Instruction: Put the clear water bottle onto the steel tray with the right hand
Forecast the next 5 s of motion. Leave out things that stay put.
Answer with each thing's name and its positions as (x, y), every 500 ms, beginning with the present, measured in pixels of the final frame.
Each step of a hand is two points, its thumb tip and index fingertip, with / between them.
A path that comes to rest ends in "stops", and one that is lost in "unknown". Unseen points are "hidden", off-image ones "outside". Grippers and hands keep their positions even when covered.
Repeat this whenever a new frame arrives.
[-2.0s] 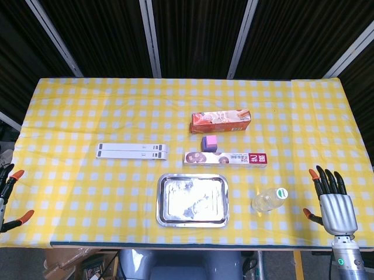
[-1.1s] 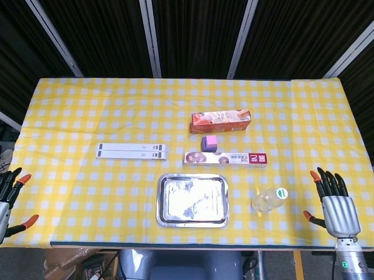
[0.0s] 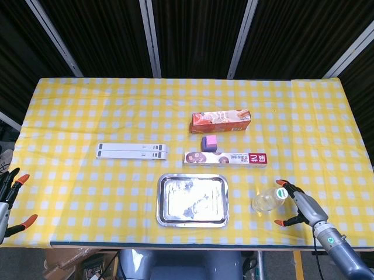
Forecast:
clear water bottle: (269, 199) (267, 200) (263, 198) (255, 198) (226, 195) (223, 185) (231, 169) (236, 167) (233, 177) (240, 173) (252, 153)
right hand: (275, 221)/(276, 181) (256, 217)/(259, 178) (250, 205)/(254, 189) (241, 204)/(244, 192) (212, 203)/(216, 190) (207, 191)/(211, 179) (213, 175)/(218, 162) (217, 171)/(223, 161) (216, 180)/(221, 170) (223, 177)/(227, 165) (230, 160)/(237, 146)

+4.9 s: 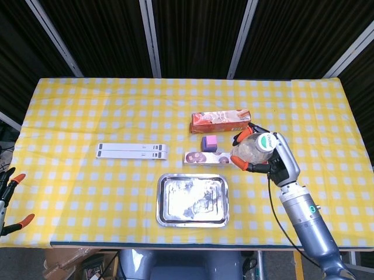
clear water bottle: (252, 149) (248, 169) (233, 182) (274, 176) (288, 177) (213, 192) (216, 187) (266, 179) (246, 185) (214, 192) (199, 196)
left hand: (34, 214)/(25, 174) (34, 215)/(25, 174) (36, 215)/(27, 174) (37, 215)/(29, 175) (39, 215)/(32, 176) (37, 213)/(30, 174) (39, 214)/(32, 174) (41, 215)/(35, 175) stops
right hand: (231, 157)/(237, 141) (229, 174)/(234, 163) (216, 189)/(220, 177) (258, 179)/(262, 169) (271, 181)/(275, 169) (198, 203)/(203, 185) (199, 194)/(206, 180) (249, 183)/(254, 172) (229, 192)/(233, 180) (198, 199)/(203, 187) (184, 202)/(189, 190)

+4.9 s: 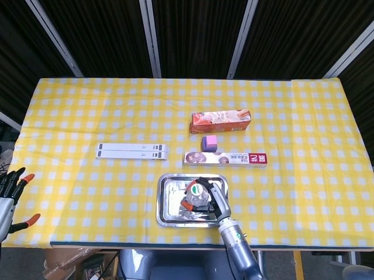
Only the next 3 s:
clear water bottle: (197, 196) (207, 198) (206, 202) (205, 205) (207, 205) (210, 206) (211, 208)
right hand: (181, 202)/(186, 190) (193, 205)/(197, 193) (191, 208)/(195, 196) (190, 213)/(195, 191) (196, 216)/(203, 177) (218, 218)/(223, 177) (248, 220)/(250, 178)

